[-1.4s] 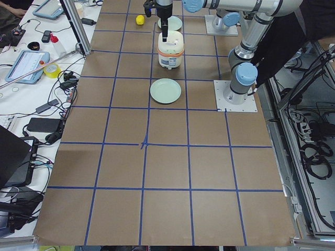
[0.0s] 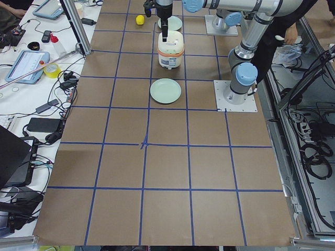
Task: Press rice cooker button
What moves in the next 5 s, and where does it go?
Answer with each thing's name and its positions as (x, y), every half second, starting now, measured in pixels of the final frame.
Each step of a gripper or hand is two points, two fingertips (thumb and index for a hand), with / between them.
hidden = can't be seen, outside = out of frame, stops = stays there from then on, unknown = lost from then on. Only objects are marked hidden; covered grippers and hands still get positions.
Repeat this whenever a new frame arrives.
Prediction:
white rice cooker lid: (171, 41) (171, 41) (171, 41) (171, 41) (171, 41) (171, 41) (171, 39) (171, 36) (171, 32) stops
right gripper: (165, 23)/(165, 22) (166, 23)/(166, 22) (167, 24)/(167, 23) (168, 27)/(168, 26) (170, 29)/(170, 28) (171, 32)/(171, 31) (170, 30)/(170, 29) (168, 27)/(168, 26) (166, 23)/(166, 22) stops
human hand: (285, 42)/(289, 44) (289, 88)/(293, 91) (292, 117)/(296, 121) outside outside outside outside outside outside outside outside

